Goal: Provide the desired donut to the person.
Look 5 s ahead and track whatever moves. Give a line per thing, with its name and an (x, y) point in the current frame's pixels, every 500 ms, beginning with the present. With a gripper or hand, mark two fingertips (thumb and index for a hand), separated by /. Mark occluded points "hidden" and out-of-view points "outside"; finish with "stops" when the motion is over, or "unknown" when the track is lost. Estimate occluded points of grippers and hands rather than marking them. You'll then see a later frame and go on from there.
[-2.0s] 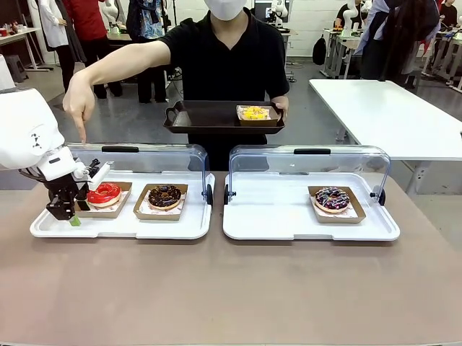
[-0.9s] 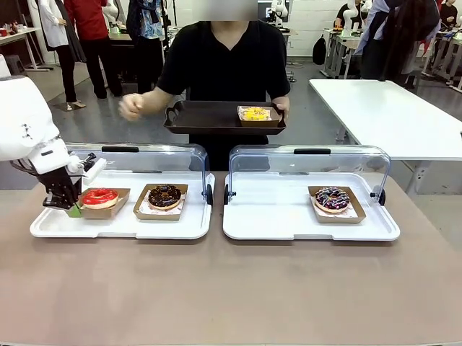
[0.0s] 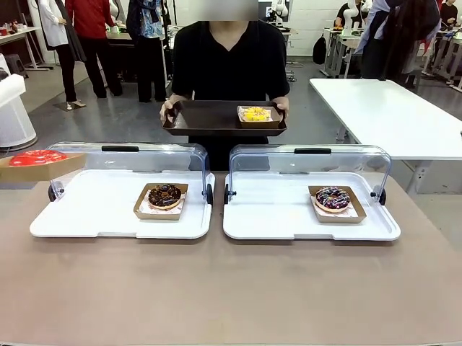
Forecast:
red glazed donut in paper box: (38, 166) (45, 166) (46, 165) (61, 148) (115, 112) (170, 103) (185, 118) (186, 121) (185, 128) (182, 128) (186, 122)
yellow sprinkled donut in paper box: (259, 117) (261, 110) (259, 119) (257, 130) (257, 131) (257, 130) (256, 130) (255, 130) (253, 132) (250, 131) (253, 125)
dark serving tray: (225, 118) (224, 114) (215, 122) (211, 131) (211, 132) (210, 132) (209, 132) (209, 132) (208, 133) (205, 133) (209, 127)
hand on the left: (171, 107)/(168, 120) (165, 100)/(162, 116) (148, 107)/(148, 124) (139, 114)/(142, 133) (138, 116)/(141, 134) (138, 115)/(141, 133) (139, 113)/(140, 132) (137, 114)/(139, 133) (136, 116)/(139, 135) (134, 116)/(135, 135) (139, 110)/(140, 129)
hand on the right: (279, 106)/(284, 120) (284, 100)/(289, 115) (288, 107)/(291, 122) (289, 115)/(289, 130) (288, 116)/(288, 130) (288, 116)/(288, 130) (286, 115)/(287, 130) (284, 116)/(285, 130) (283, 118)/(284, 131) (282, 116)/(282, 130) (281, 111)/(284, 125)
robot's left gripper: outside (2, 177)/(3, 177) (3, 176)/(3, 176) (12, 162)/(13, 162) (80, 117)/(81, 117) (151, 104)/(151, 104) (168, 122)/(168, 121) (167, 130)/(173, 115) (167, 129)/(174, 112) (164, 129)/(173, 110) (152, 129)/(162, 110)

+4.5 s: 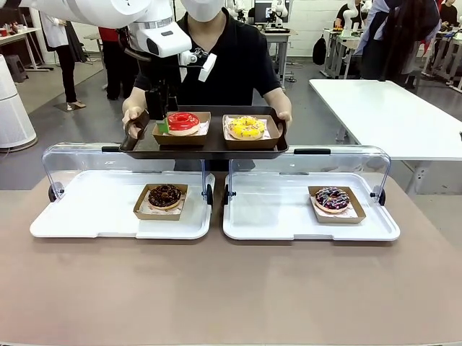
red glazed donut in paper box: (182, 128) (186, 122) (190, 116) (225, 107) (272, 101) (308, 100) (345, 99) (373, 107) (395, 117) (406, 126) (406, 127)
yellow sprinkled donut in paper box: (250, 131) (253, 125) (255, 119) (279, 107) (311, 96) (326, 91) (341, 86) (358, 94) (380, 104) (392, 112) (391, 114)
dark serving tray: (205, 133) (209, 127) (213, 121) (244, 112) (286, 104) (316, 101) (345, 97) (369, 105) (390, 115) (402, 125) (401, 125)
hand on the left: (134, 116)/(135, 135) (139, 110)/(140, 129) (145, 105)/(145, 123) (181, 101)/(184, 118) (237, 100)/(245, 116) (292, 103)/(298, 114) (347, 107)/(351, 113) (384, 118)/(388, 123) (406, 126)/(411, 131) (422, 138)/(427, 146) (420, 138)/(427, 147)
hand on the right: (282, 116)/(282, 130) (281, 111)/(284, 125) (281, 107)/(285, 120) (297, 96)/(300, 105) (320, 85)/(316, 91) (325, 80)/(321, 86) (331, 76)/(327, 81) (342, 85)/(339, 90) (362, 94)/(357, 99) (375, 103)/(368, 107) (375, 104)/(367, 108)
robot's left gripper: (164, 129)/(173, 110) (152, 129)/(162, 110) (51, 140)/(76, 119) (11, 171)/(39, 146) (12, 173)/(40, 148) (13, 172)/(41, 148) (1, 146)/(28, 125) outside outside outside outside

